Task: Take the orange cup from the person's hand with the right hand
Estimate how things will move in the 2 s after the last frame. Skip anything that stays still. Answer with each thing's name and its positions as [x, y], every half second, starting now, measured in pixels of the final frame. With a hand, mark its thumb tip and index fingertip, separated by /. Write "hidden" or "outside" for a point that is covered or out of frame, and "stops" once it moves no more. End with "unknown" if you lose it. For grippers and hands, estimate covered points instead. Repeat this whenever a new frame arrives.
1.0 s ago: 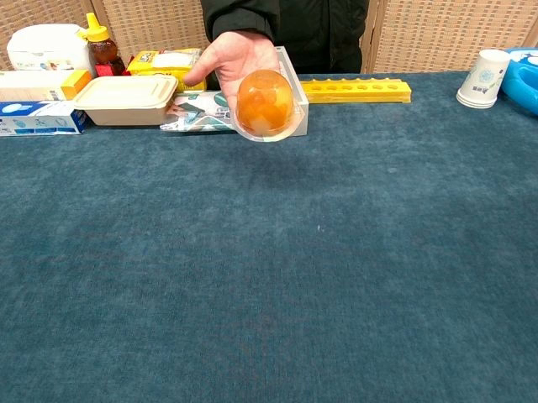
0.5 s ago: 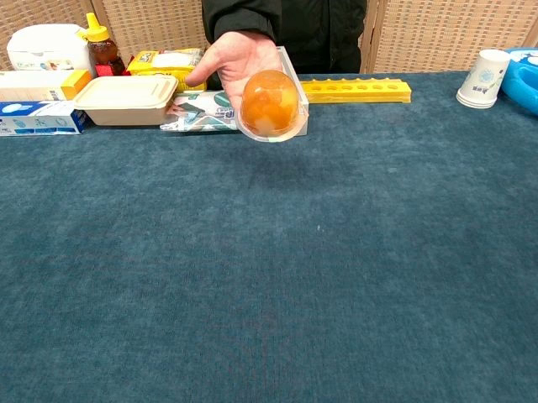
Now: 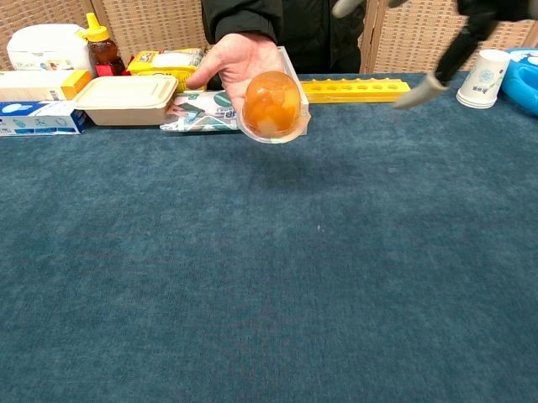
orange jelly cup: [273, 107] [277, 102] [282, 85] [366, 34] [391, 101]
human hand (left): [188, 85]/[251, 127] [189, 83]/[256, 126] [185, 80]/[263, 122] [179, 73]/[256, 113] [168, 70]/[244, 109]
five-fingered robot hand (right): [396, 105]/[335, 14] [271, 124]/[231, 59] [258, 98]/[248, 68] [349, 40]/[334, 11] [374, 111]/[362, 83]

